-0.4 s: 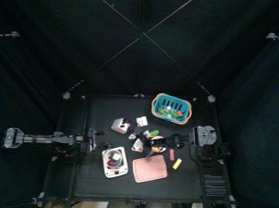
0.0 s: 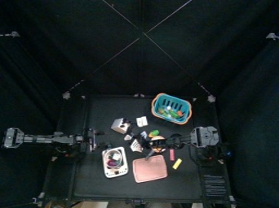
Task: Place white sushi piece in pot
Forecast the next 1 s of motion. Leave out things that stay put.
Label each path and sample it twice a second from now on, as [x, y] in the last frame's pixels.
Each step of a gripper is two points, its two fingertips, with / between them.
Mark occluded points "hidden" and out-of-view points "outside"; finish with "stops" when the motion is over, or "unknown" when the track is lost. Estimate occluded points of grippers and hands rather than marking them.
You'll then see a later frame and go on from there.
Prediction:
white sushi piece: [128, 138] [116, 152] [110, 156]
right gripper: [127, 140]/[128, 135] [116, 155]/[116, 150] [111, 159]/[110, 154]

